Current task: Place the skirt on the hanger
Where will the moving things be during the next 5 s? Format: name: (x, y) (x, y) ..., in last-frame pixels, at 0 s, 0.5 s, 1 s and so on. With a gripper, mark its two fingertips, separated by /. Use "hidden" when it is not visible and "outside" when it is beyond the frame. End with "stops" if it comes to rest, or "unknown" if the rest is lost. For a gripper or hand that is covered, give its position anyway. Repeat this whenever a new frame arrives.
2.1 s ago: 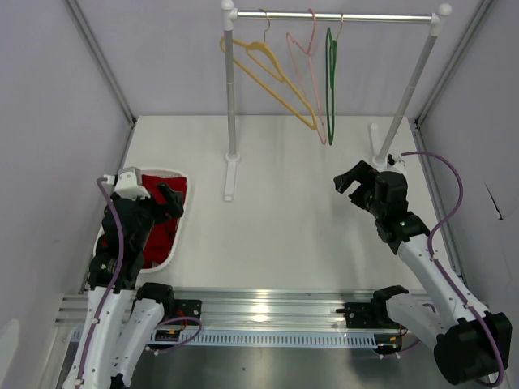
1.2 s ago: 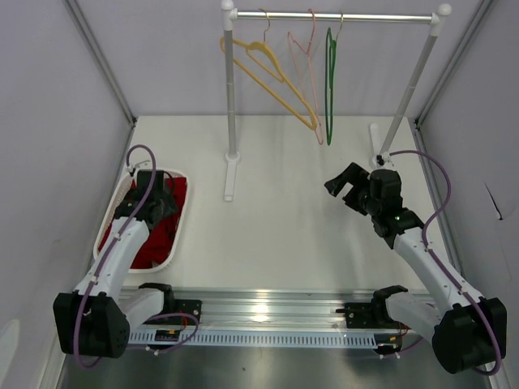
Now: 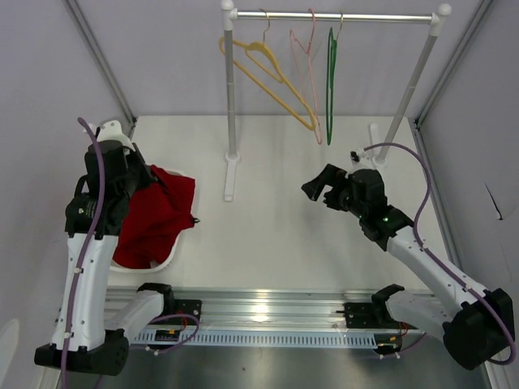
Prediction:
red skirt: (153, 216) (160, 214) (159, 215) (157, 216) (158, 216) (164, 212) (197, 199) (262, 193) (275, 202) (283, 207) (283, 207)
robot's left gripper: (148, 167)/(148, 167) (152, 164)/(152, 164) (153, 174)/(153, 174) (154, 177)/(154, 177) (155, 177)/(155, 177) (155, 177)/(155, 177) (176, 149)/(176, 149) (225, 155)/(225, 155) (247, 201)/(247, 201) (260, 212)/(260, 212) (262, 214)/(262, 214)
robot's right gripper: (303, 187)/(324, 194) (224, 198)/(247, 192) (203, 209)/(224, 204) (210, 218)/(228, 213) (197, 222)/(215, 215) (206, 211)/(207, 211) (236, 167)/(236, 167) (286, 155)/(286, 155) (309, 214)/(309, 214) (316, 230)/(331, 230) (313, 224)/(336, 226)

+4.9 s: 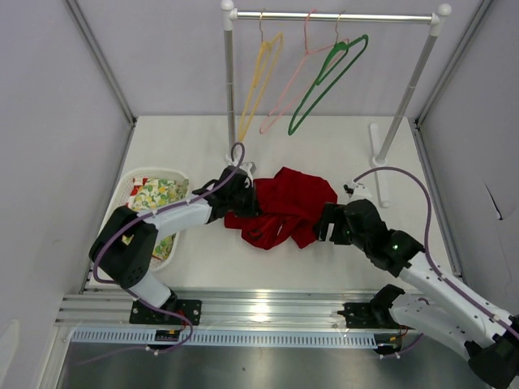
robot's left gripper: (262, 213)/(262, 213) (263, 214)/(263, 214) (260, 213)/(262, 213) (250, 217)/(263, 219) (234, 235)/(249, 237) (243, 231)/(257, 233) (245, 222)/(259, 224) stops
robot's right gripper: (314, 228)/(336, 229) (303, 228)/(327, 231) (316, 230)/(317, 230) (319, 225)/(321, 225) (318, 226)/(320, 226) (312, 224)/(326, 225) (313, 216)/(329, 218) (326, 219)/(340, 223) (321, 227)/(334, 231) (317, 230)/(329, 233) (314, 231)/(325, 234)

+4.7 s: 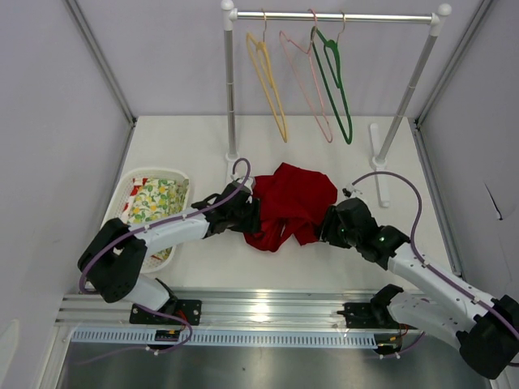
red skirt: (289, 205) (287, 196) (286, 191) (294, 202) (297, 212) (290, 205) (284, 189) stops
robot's left gripper: (245, 224)/(260, 226) (247, 223)/(251, 223) (248, 209)/(248, 209) (257, 207)/(257, 207) (243, 214)/(243, 214) (246, 220)/(246, 220) (246, 217)/(246, 217) (247, 214)/(251, 214) (245, 209)/(258, 210) (240, 204)/(255, 206) (237, 201)/(253, 204)
robot's right gripper: (316, 233)/(329, 236) (322, 224)/(322, 224) (314, 204)/(314, 204) (308, 190)/(308, 190) (307, 194)/(307, 194) (326, 241)/(327, 241) (317, 192)/(331, 195) (309, 216)/(331, 218) (310, 209)/(331, 210) (308, 127)/(331, 124) (304, 66)/(325, 63)

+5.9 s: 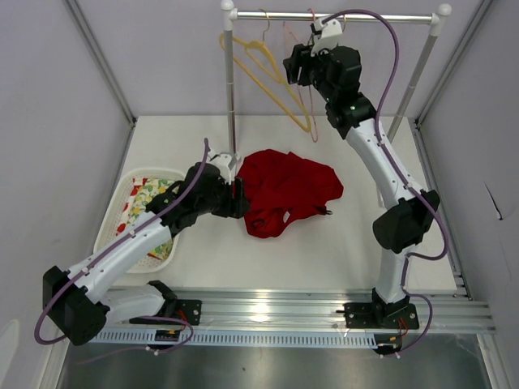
pink wire hanger: (306, 75) (309, 77) (312, 77) (322, 85) (331, 110) (340, 170) (328, 237) (332, 242) (332, 244) stops
robot's left gripper: (232, 203)/(249, 207) (231, 203)/(248, 207) (232, 204)/(248, 208) (230, 199)/(248, 203) (232, 199)/(248, 202) (233, 205)/(248, 207) (243, 227)/(254, 229) (256, 227)/(265, 229) (264, 223)/(272, 224) (261, 222)/(270, 224) (261, 224)/(267, 225)
robot's right gripper: (286, 61)/(303, 57) (300, 47)/(304, 46) (305, 46)/(306, 46) (316, 37)/(317, 36) (324, 74)/(325, 74) (341, 129)/(342, 129) (314, 213)/(314, 213) (316, 215)/(317, 215) (317, 215)/(317, 215) (317, 218)/(317, 218) (317, 220)/(317, 220)

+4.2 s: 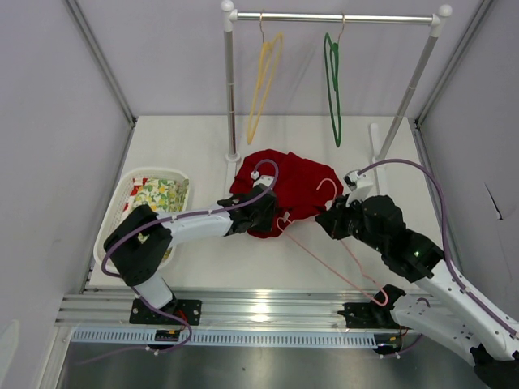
pink wire hanger: (332, 245) (332, 247) (331, 248) (330, 249) (326, 249) (324, 250) (325, 250) (315, 249) (305, 246) (302, 245) (300, 242)
robot's left gripper: (263, 222)/(271, 224) (260, 222)/(268, 223) (261, 224)/(267, 225) (264, 225)/(264, 225) (261, 222)/(261, 222) (254, 226)/(254, 226) (248, 229)/(248, 229) (247, 226)/(247, 226) (245, 225)/(245, 225) (245, 224)/(245, 224) (249, 227)/(249, 227)
robot's right gripper: (317, 217)/(317, 217) (317, 220)/(317, 220) (316, 221)/(317, 221) (314, 222)/(315, 222) (311, 224)/(312, 224) (312, 226)/(312, 226) (313, 225)/(314, 224) (301, 227)/(302, 227) (288, 225)/(288, 225) (286, 223)/(286, 223) (282, 220)/(283, 220)

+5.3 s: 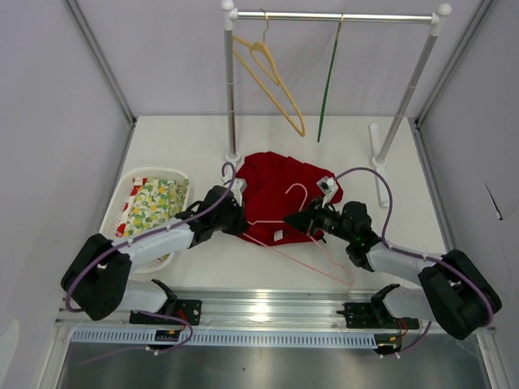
pink wire hanger: (300, 239) (300, 241) (299, 244) (298, 247) (301, 248) (316, 245) (318, 245) (318, 246) (316, 244) (307, 242) (303, 242)
robot's left gripper: (249, 226)/(249, 226) (246, 223)/(246, 223) (242, 222)/(243, 222) (235, 216)/(241, 216) (229, 228)/(231, 228) (238, 232)/(242, 233) (239, 231)/(246, 231) (241, 228)/(246, 228) (243, 227)/(243, 227) stops
robot's right gripper: (284, 218)/(284, 217) (286, 219)/(287, 219) (287, 220)/(287, 220) (284, 225)/(284, 225) (289, 224)/(289, 224) (304, 223)/(304, 223) (305, 223)/(306, 223) (305, 223)/(305, 223) (302, 222)/(303, 222) (292, 221)/(292, 221) (287, 222)/(287, 222)

